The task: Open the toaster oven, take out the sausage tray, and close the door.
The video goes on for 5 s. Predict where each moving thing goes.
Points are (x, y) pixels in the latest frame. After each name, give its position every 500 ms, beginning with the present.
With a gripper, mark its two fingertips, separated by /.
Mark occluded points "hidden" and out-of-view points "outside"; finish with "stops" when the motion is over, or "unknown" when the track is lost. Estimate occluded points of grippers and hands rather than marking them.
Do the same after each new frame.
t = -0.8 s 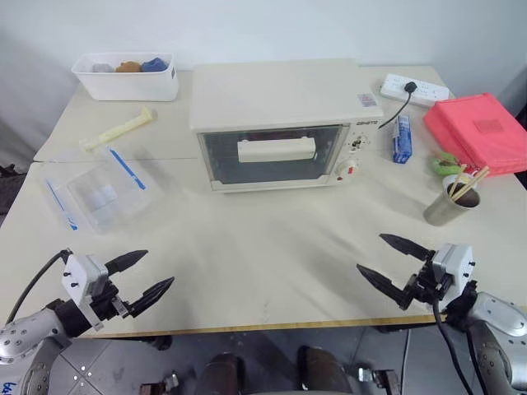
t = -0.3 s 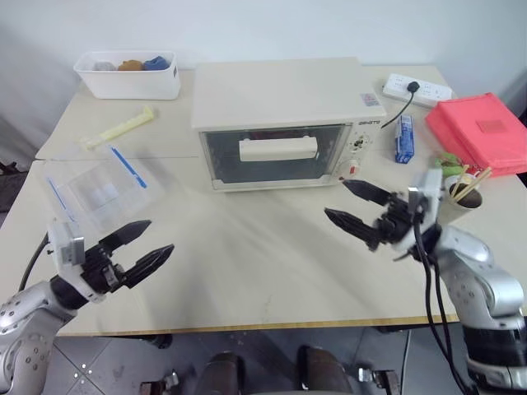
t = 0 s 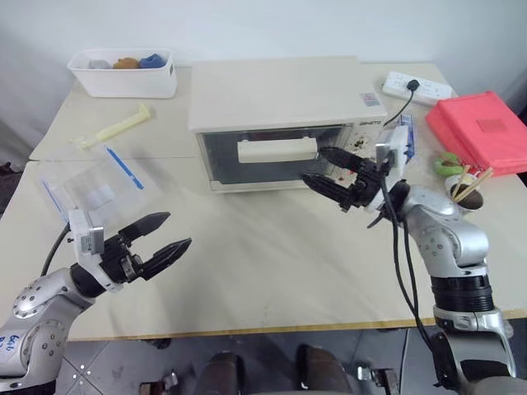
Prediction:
glass toaster oven door with white handle: (271, 158) (272, 171) (277, 193) (282, 214) (272, 219) (265, 219) (262, 219) (261, 219) (257, 219) (261, 217) (262, 216)
ribbed metal tray: (270, 134) (268, 132) (275, 134) (282, 135) (271, 134) (264, 133) (258, 133) (256, 132) (252, 141) (259, 169) (270, 195)
red sausage: (257, 134) (255, 133) (262, 134) (269, 134) (259, 133) (251, 132) (245, 132) (243, 132) (238, 141) (247, 168) (255, 194)
red sausage: hidden hidden hidden hidden hidden hidden hidden hidden (256, 126) (268, 148) (276, 172)
red sausage: hidden (282, 124) (289, 125) (296, 126) (286, 125) (278, 124) (272, 123) (270, 123) (268, 130) (280, 157) (289, 180)
left gripper: (170, 213)/(192, 239) (164, 202)/(188, 223) (197, 204)/(210, 216) (230, 207)/(231, 209) (219, 218)/(227, 228) (191, 213)/(212, 234) (181, 197)/(209, 222) (189, 169)/(216, 191) (196, 153)/(219, 174) (200, 151)/(224, 171) (184, 184)/(200, 189)
right gripper: (318, 151)/(301, 175) (308, 173)/(289, 211) (331, 205)/(315, 243) (354, 238)/(340, 276) (327, 187)/(308, 226) (284, 139)/(272, 170) (265, 133)/(263, 148) (261, 141)/(261, 146) (257, 154)/(257, 157) (266, 186)/(268, 190) (278, 212)/(279, 217)

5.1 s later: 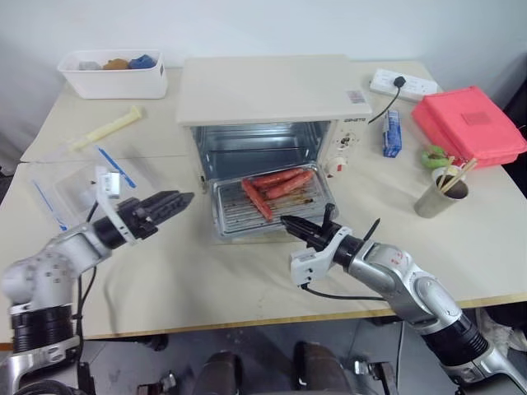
glass toaster oven door with white handle: (263, 216) (264, 216) (263, 216) (264, 216) (266, 216) (267, 207) (267, 165) (269, 154) (272, 155) (275, 156) (283, 156)
ribbed metal tray: (272, 200) (255, 200) (239, 201) (220, 209) (165, 224) (112, 235) (107, 229) (151, 228) (217, 233) (278, 235) (293, 244)
red sausage: (257, 199) (241, 201) (225, 203) (208, 215) (158, 242) (109, 261) (105, 255) (142, 251) (196, 249) (249, 243) (270, 247)
red sausage: (277, 177) (260, 175) (244, 173) (226, 182) (165, 201) (102, 216) (95, 211) (142, 210) (212, 215) (276, 216) (301, 230)
red sausage: (290, 184) (275, 181) (263, 181) (256, 203) (203, 213) (141, 212) (131, 208) (172, 217) (236, 237) (294, 252) (313, 263)
left gripper: (179, 192)/(194, 194) (198, 204)/(205, 206) (205, 213)/(208, 215) (190, 228)/(193, 231) (148, 253)/(151, 257) (106, 271)/(110, 274) (103, 265)/(106, 268) (138, 258)/(140, 261) (190, 253)/(190, 256) (240, 244)/(240, 246) (260, 244)/(259, 248)
right gripper: (280, 217)/(282, 221) (269, 216)/(270, 220) (264, 214)/(265, 222) (281, 211)/(279, 243) (320, 216)/(316, 241) (344, 221)/(343, 223) (335, 180)/(334, 183) (359, 163)/(354, 176) (381, 212)/(367, 239) (399, 252)/(378, 291) (390, 251)/(367, 295)

